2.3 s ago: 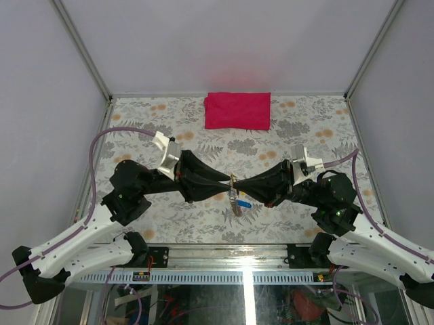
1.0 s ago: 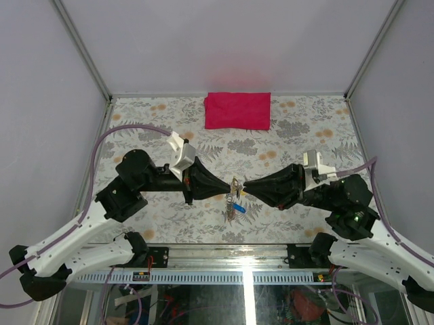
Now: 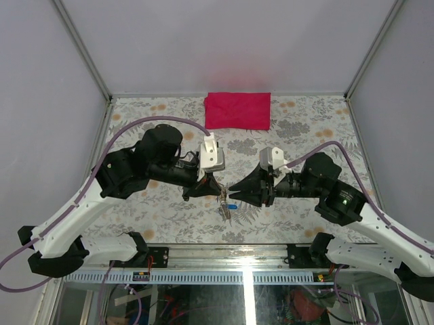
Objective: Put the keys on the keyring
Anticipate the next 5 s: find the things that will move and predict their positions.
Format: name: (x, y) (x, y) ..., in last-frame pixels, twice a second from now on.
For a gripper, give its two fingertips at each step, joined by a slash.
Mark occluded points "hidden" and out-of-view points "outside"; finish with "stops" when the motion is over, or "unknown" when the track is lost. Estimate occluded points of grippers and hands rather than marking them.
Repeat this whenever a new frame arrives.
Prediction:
metal keyring with tagged keys: (224, 202) (222, 210) (222, 210) (224, 211) (228, 208) (228, 208) (227, 208) (229, 203) stops
robot's left gripper: (221, 191)/(221, 192) (222, 193)/(222, 194) (221, 192)/(221, 195) (217, 189)/(218, 200) (223, 190)/(223, 198) (224, 196)/(224, 196) (224, 196)/(224, 197) (224, 195)/(224, 195) (226, 192)/(226, 193) (226, 189)/(226, 196) (226, 180)/(227, 190)
robot's right gripper: (230, 195)/(230, 189) (222, 196)/(222, 190) (222, 194)/(222, 194) (227, 197)/(227, 197) (227, 197)/(227, 197) (229, 196)/(229, 196) (229, 194)/(229, 194) (229, 191)/(229, 191) (231, 187)/(231, 187) stops

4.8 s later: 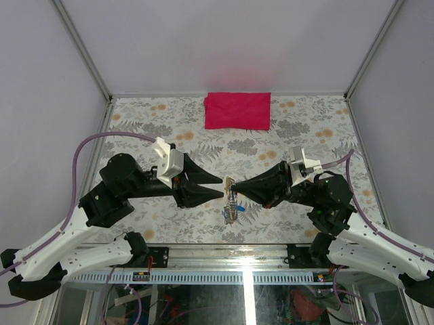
metal keyring with tagged keys: (231, 202) (232, 202) (232, 203) (231, 203) (226, 201) (222, 207) (223, 208) stops
robot's left gripper: (224, 182)/(225, 193) (230, 183)/(231, 190) (232, 188)/(232, 189) (231, 191)/(231, 191) (225, 188)/(225, 189) (220, 197)/(220, 197) (221, 199)/(221, 200) (221, 199)/(221, 200) stops
robot's right gripper: (233, 185)/(233, 185) (233, 187)/(233, 187) (233, 186)/(233, 186) (241, 190)/(241, 183) (236, 194)/(237, 187) (228, 198)/(228, 191) (223, 202)/(223, 195) (222, 201)/(222, 196) (222, 201)/(222, 195) (223, 198)/(223, 198) (226, 198)/(226, 198)

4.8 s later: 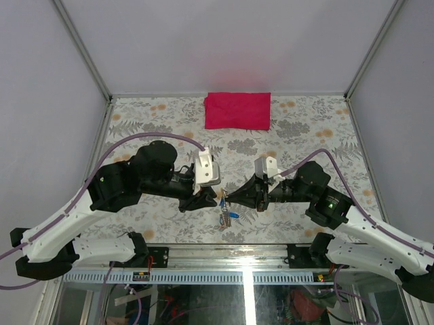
metal keyring with tagged keys: (224, 210) (226, 210) (226, 210) (227, 210) (230, 208) (234, 206) (236, 207) stops
robot's left gripper: (217, 198)/(218, 204) (221, 197)/(221, 203) (220, 194)/(221, 202) (222, 197)/(223, 201) (225, 198)/(225, 199) (229, 198)/(229, 199) (233, 198)/(233, 199) (231, 193)/(231, 200) (233, 188)/(233, 198) (237, 189)/(238, 197) (238, 195)/(238, 195)
robot's right gripper: (226, 198)/(226, 198) (227, 198)/(227, 198) (227, 199)/(227, 199) (227, 199)/(227, 199) (230, 196)/(230, 196) (234, 193)/(234, 193) (236, 190)/(236, 190) stops

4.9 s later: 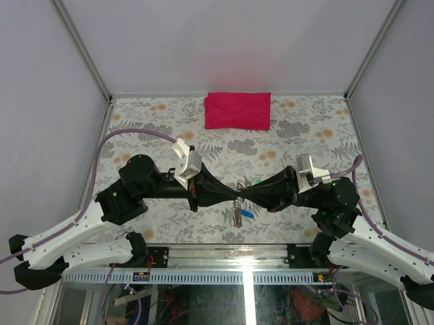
metal keyring with tagged keys: (239, 205) (236, 204) (234, 203) (229, 213) (228, 214) (229, 211) (230, 217) (232, 218) (235, 216) (236, 212) (237, 212)
robot's left gripper: (238, 194)/(238, 195) (234, 195)/(234, 196) (230, 192)/(231, 192) (225, 201)/(225, 202) (225, 202)/(225, 203) (223, 200)/(224, 204) (221, 197)/(222, 205) (227, 197)/(228, 206) (229, 200)/(230, 208) (231, 204)/(231, 205) (233, 202)/(233, 203)
robot's right gripper: (237, 191)/(237, 191) (251, 195)/(251, 187) (242, 200)/(242, 193) (232, 202)/(233, 195) (227, 202)/(227, 199) (227, 202)/(227, 202) (231, 203)/(231, 203) (232, 204)/(232, 204) (235, 204)/(235, 204) (236, 202)/(236, 202) (238, 200)/(238, 200)

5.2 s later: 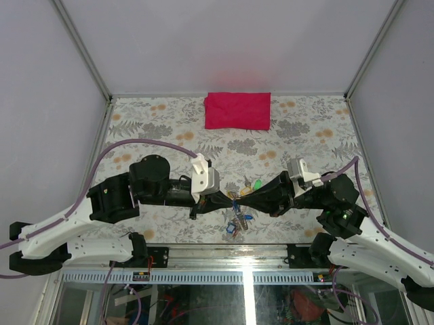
metal keyring with tagged keys: (238, 213) (241, 207) (246, 204) (251, 200) (248, 202) (244, 205) (245, 206) (244, 208) (240, 210) stops
robot's left gripper: (234, 203)/(234, 203) (236, 202)/(236, 202) (240, 198)/(240, 199) (238, 198)/(238, 201) (236, 189)/(238, 199) (240, 187)/(242, 198) (243, 192)/(244, 195) (244, 195)/(244, 195) (240, 200)/(240, 201) stops
robot's right gripper: (238, 200)/(238, 200) (239, 197)/(239, 197) (243, 192)/(243, 192) (253, 184)/(253, 184) (247, 187)/(247, 187) (244, 191)/(244, 191) (243, 192)/(243, 192) (244, 193)/(244, 193) (252, 197)/(252, 190) (246, 204)/(246, 194) (241, 203)/(241, 195)

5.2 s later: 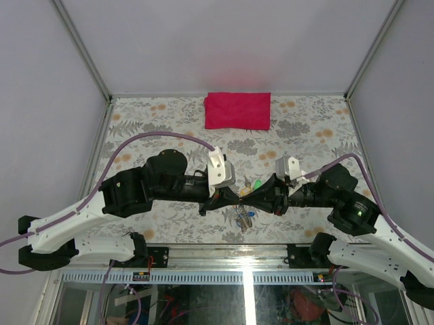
metal keyring with tagged keys: (242, 213) (242, 212) (242, 212) (242, 210) (243, 208) (245, 205) (245, 202) (246, 199) (247, 192) stops
robot's left gripper: (240, 201)/(240, 201) (231, 196)/(232, 203) (236, 197)/(237, 205) (240, 197)/(241, 202) (242, 197)/(242, 205) (243, 196)/(244, 199) (238, 190)/(238, 193) (237, 190)/(240, 199) (240, 189)/(244, 201) (239, 184)/(245, 199) (232, 176)/(239, 191)
robot's right gripper: (240, 200)/(240, 199) (242, 201)/(242, 201) (245, 198)/(245, 198) (244, 195)/(244, 195) (246, 192)/(246, 192) (246, 191)/(246, 191) (246, 190)/(246, 190) (248, 184)/(248, 184) (251, 176)/(251, 176) stops

